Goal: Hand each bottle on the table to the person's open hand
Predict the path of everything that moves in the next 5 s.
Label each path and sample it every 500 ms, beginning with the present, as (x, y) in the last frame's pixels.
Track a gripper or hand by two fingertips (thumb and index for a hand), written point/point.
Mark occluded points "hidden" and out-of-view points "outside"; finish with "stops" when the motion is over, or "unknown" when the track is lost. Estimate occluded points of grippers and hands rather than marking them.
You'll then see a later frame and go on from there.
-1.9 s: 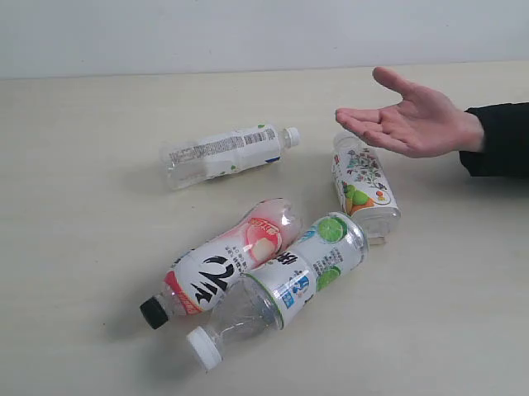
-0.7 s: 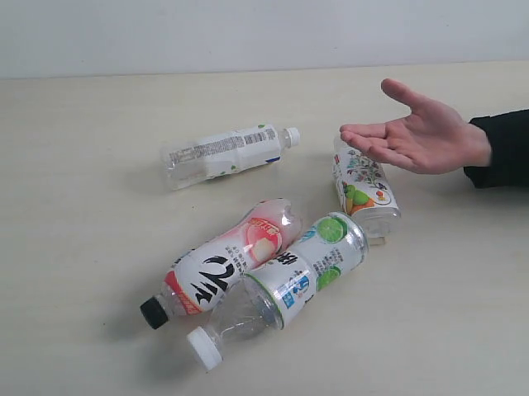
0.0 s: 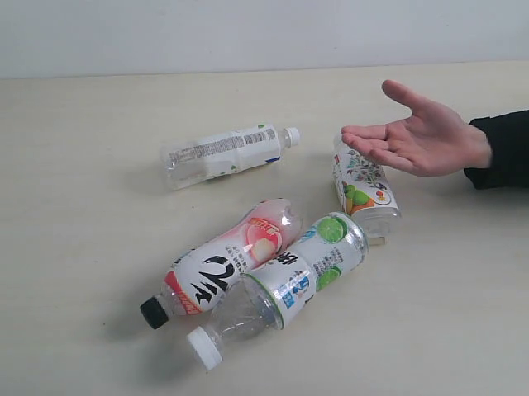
robot's right gripper: outside outside (501, 180)/(502, 145) (351, 235)/(348, 178) (339, 253)/(323, 189) (310, 295)/(271, 234) (307, 310)/(269, 253) (300, 316)/(264, 262) (296, 318)/(261, 266) (297, 323)/(262, 268) (300, 331)/(266, 275)

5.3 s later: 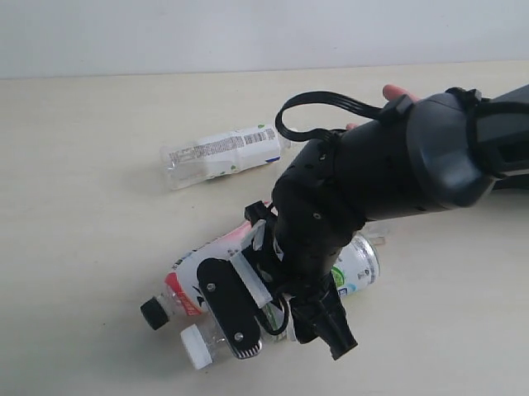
clear bottle with lime label: (285, 297) (285, 297) (287, 298) (290, 296) (299, 291) (370, 213) (456, 117) (442, 125) (432, 130) (429, 134) (426, 134)
person's hand: (385, 89)/(347, 126) (384, 90)/(348, 126) (384, 91)/(349, 126) (384, 93)/(349, 126) (385, 93)/(349, 125) (390, 91)/(349, 123) (397, 89)/(349, 120) (398, 87)/(349, 120) (400, 86)/(348, 117) stops
robot's right gripper: (300, 331)/(267, 276) (298, 329)/(269, 278) (301, 331)/(271, 280) (306, 331)/(276, 277) (308, 330)/(279, 272) (357, 292)/(360, 222) (434, 140)/(482, 92) (388, 126)/(441, 109) (390, 135)/(437, 121) (384, 138)/(430, 125) (378, 140)/(434, 124)

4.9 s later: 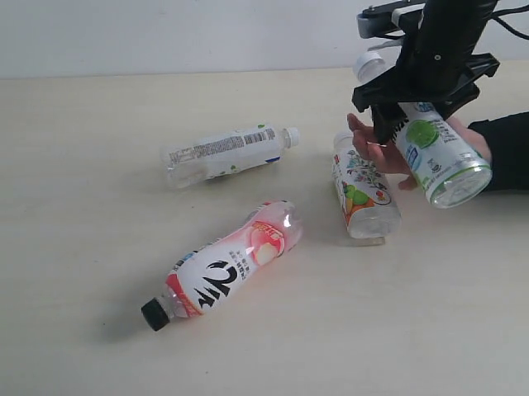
person's hand: (402, 86)/(349, 116) (403, 87)/(352, 114) (406, 76)/(349, 114) outside outside outside outside outside outside outside outside
robot's right gripper: (380, 139)/(431, 125) (371, 140)/(441, 121) (434, 16)/(456, 10) outside outside outside stops

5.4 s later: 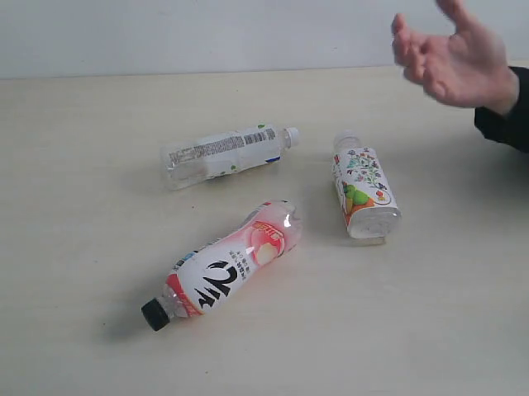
person's hand: (438, 0)/(398, 16) (393, 53)/(352, 87) (385, 73)/(340, 109) (385, 72)/(345, 104) (389, 65)/(336, 101) (393, 62)/(335, 99) stops
robot's right gripper: outside outside outside (448, 147)/(448, 147) (441, 154)/(442, 154) (439, 153)/(440, 153) (414, 149)/(415, 149) (428, 173)/(428, 173) (388, 225)/(388, 225) (279, 252)/(277, 197) (261, 274)/(230, 204)

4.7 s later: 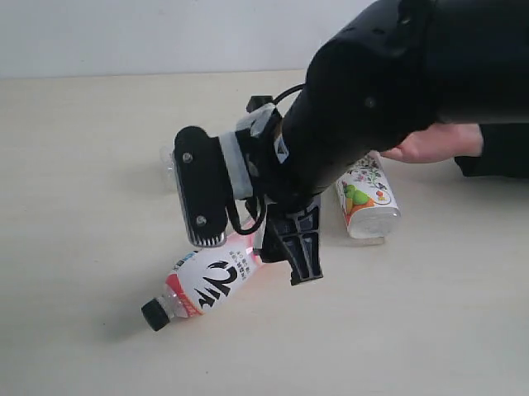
pink bottle with black cap: (228, 263) (228, 263) (227, 263) (221, 242) (255, 188) (359, 132) (436, 102) (425, 112) (423, 118) (419, 115) (416, 112)
person's hand: (393, 62)/(336, 97) (393, 63)/(337, 96) (393, 64)/(337, 96) (393, 64)/(338, 96) (393, 64)/(338, 96) (394, 63)/(340, 96) (397, 62)/(343, 95) (406, 61)/(349, 91) (412, 58)/(355, 88) (415, 53)/(358, 85) (417, 48)/(361, 81)
robot's right gripper: (263, 251)/(246, 183) (254, 289)/(221, 222) (247, 295)/(220, 241) (231, 280)/(214, 231) (230, 202)/(243, 150) (339, 140)/(374, 100) (398, 97)/(447, 81) (391, 106)/(440, 97) (384, 117)/(431, 109) (379, 117)/(439, 105) (385, 89)/(450, 75)

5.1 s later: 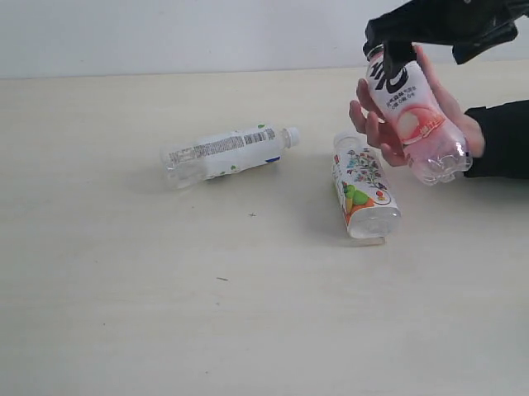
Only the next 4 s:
person's hand: (417, 47)/(361, 81) outside outside outside outside outside outside (409, 32)/(366, 66) (388, 56)/(353, 90)
robot's right gripper: (390, 70)/(458, 56) outside outside outside outside outside outside outside outside

